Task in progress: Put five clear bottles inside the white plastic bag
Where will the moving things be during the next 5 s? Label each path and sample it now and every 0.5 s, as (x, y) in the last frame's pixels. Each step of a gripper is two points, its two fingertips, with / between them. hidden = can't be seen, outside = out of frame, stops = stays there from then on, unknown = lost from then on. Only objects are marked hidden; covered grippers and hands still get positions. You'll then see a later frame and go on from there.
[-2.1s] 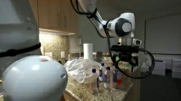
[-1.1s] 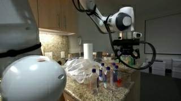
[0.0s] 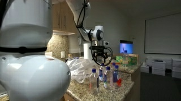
clear bottle with blue cap: (102, 73) (102, 73) (102, 73) (103, 71) (100, 67) (92, 67) (90, 70) (88, 68) (83, 66) (78, 69) (78, 73)
white plastic bag: (81, 70) (81, 70) (81, 70) (81, 70) (82, 70) (83, 70) (82, 70) (81, 69) (80, 67) stops
gripper: (105, 62)/(97, 61) (107, 65)/(99, 64) (105, 66)/(101, 66) (105, 66)/(102, 66) (104, 59)/(101, 59) (95, 62)/(92, 61) (95, 65)/(93, 63) (95, 63)/(93, 61) (89, 62)/(89, 60) (83, 66)/(84, 64) (81, 67)/(81, 64)

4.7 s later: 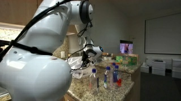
clear bottle with blue cap: (76, 71) (80, 74) stops
clear bottle with blue cap: (114, 73) (114, 73) (114, 73) (114, 73) (114, 73) (114, 73) (114, 73) (114, 73) (114, 73) (113, 73) (112, 69)
gripper: (81, 67)/(82, 65) (83, 67)/(83, 63) (89, 68)/(88, 62) (94, 65)/(90, 60) (106, 52)/(99, 50) (118, 54)/(110, 55) (119, 62)/(111, 62) (117, 65)/(110, 64) (117, 66)/(111, 64) (115, 66)/(112, 65) (114, 64)/(112, 63)

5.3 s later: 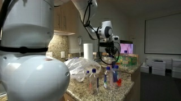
clear bottle with blue cap: (111, 64) (99, 65) (88, 68) (80, 69) (75, 70) (73, 71) stops
white plastic bag: (81, 69) (81, 69) (81, 69) (79, 67) (78, 67) (76, 68) (77, 69) (78, 70) stops
gripper: (113, 58)/(111, 57) (102, 59)/(100, 57) (92, 63)/(90, 61) (85, 64)/(84, 62) (76, 66)/(75, 64) (76, 67)/(75, 63) (81, 68)/(79, 62) (95, 65)/(90, 60) (112, 52)/(104, 51) (123, 53)/(114, 54) (120, 65)/(112, 65)

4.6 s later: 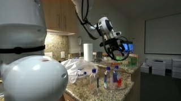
clear bottle with red contents: (117, 77) (117, 77) (117, 77) (117, 76) (115, 74) (106, 69) (98, 64) (90, 62) (83, 64) (75, 67) (72, 69)
white plastic bag: (79, 70) (79, 70) (79, 70) (79, 70) (79, 70) (79, 70) (79, 70) (78, 69) (78, 68) (76, 68) (75, 68)
gripper: (123, 56)/(115, 57) (120, 66)/(112, 66) (122, 67)/(116, 64) (118, 69)/(114, 65) (118, 69)/(116, 67) (118, 65)/(116, 63) (105, 55)/(104, 53) (93, 61)/(92, 59) (87, 63)/(87, 61) (79, 64)/(79, 62) (74, 66)/(74, 63)

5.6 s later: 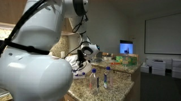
clear bottle with blue cap: (108, 79) (108, 79) (108, 79) (108, 79) (108, 79) (108, 79) (108, 78) (108, 78) (108, 78) (105, 67) (89, 64)
white plastic bag: (75, 67) (76, 68) (78, 70) stops
gripper: (76, 67)/(76, 62) (85, 68)/(83, 62) (102, 57)/(96, 53) (114, 47)/(106, 47) (113, 55)/(105, 56) (109, 67)/(102, 66) (112, 68)/(106, 65) (110, 71)/(107, 69) (110, 70)/(108, 69) (107, 61)/(106, 59) (92, 60)/(91, 57)

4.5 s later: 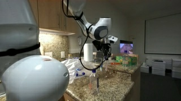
clear bottle with red contents: (74, 71) (74, 71) (73, 72) (72, 72) (71, 72) (70, 73) (70, 73) (71, 73) stops
clear bottle with blue cap: (105, 66) (87, 64) (81, 66) (76, 67) (74, 68) (73, 69) stops
white plastic bag: (78, 70) (78, 70) (76, 69) (75, 68) (74, 68) (73, 68) (72, 68) (74, 68) (75, 69) stops
gripper: (107, 60)/(105, 58) (91, 60)/(90, 58) (84, 64)/(83, 61) (80, 64)/(80, 62) (77, 66)/(77, 64) (75, 67)/(74, 65) (75, 68)/(74, 63) (79, 68)/(79, 62) (88, 66)/(86, 61) (103, 57)/(97, 53) (106, 52)/(97, 52)

